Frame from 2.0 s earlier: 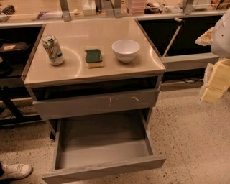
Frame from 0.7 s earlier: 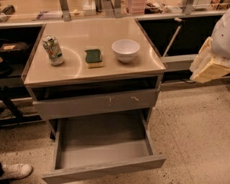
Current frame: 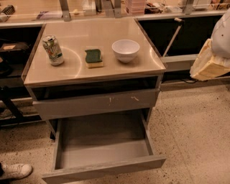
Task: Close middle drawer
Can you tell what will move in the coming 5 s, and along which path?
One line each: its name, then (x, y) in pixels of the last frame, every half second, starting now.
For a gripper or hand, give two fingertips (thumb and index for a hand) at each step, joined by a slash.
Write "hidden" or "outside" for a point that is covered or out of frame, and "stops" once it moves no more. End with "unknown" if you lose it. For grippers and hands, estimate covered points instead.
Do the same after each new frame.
robot gripper: (191, 76)/(190, 72) (194, 97)/(193, 91) (194, 117)/(194, 109) (191, 137)/(193, 128) (186, 156)/(189, 145) (171, 174)/(173, 166) (165, 180)/(167, 174) (160, 182)/(163, 177) (152, 183)/(154, 180) (151, 181)/(153, 178) (146, 176)/(147, 173)

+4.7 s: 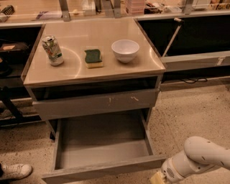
grey wooden drawer: (103, 144) (103, 144) (103, 143) (103, 141) (102, 138) (102, 136) (102, 134) (102, 133) (101, 130) (101, 127) (101, 127)
robot gripper: (150, 180)/(152, 178) (143, 173)/(145, 171) (139, 168)/(140, 166) (135, 164)/(137, 162) (133, 160)/(135, 158) (133, 158)/(135, 156) (133, 156)/(134, 154) (133, 153)/(134, 150) (131, 148)/(132, 146) (130, 144)/(131, 142) (129, 138)/(130, 135)

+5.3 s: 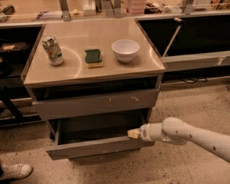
grey wooden drawer: (101, 127) (101, 127) (101, 127) (101, 127) (101, 126) (101, 125) (101, 123) (100, 121) (100, 118) (100, 116) (100, 114)
robot gripper: (128, 134)/(128, 132) (131, 136)/(132, 133) (137, 141)/(138, 139) (136, 142)/(136, 139) (133, 141)/(134, 139) (130, 140)/(131, 138) (127, 139)/(128, 137) (124, 136)/(125, 134) (121, 133)/(121, 130) (118, 130)/(118, 128) (114, 129)/(115, 126)
human hand: outside outside outside (3, 148)/(6, 153) (3, 144)/(7, 148) (3, 138)/(7, 142) (4, 131)/(7, 135) (7, 123)/(11, 126) (11, 114)/(14, 118) (13, 109)/(16, 112) (12, 110)/(15, 113)

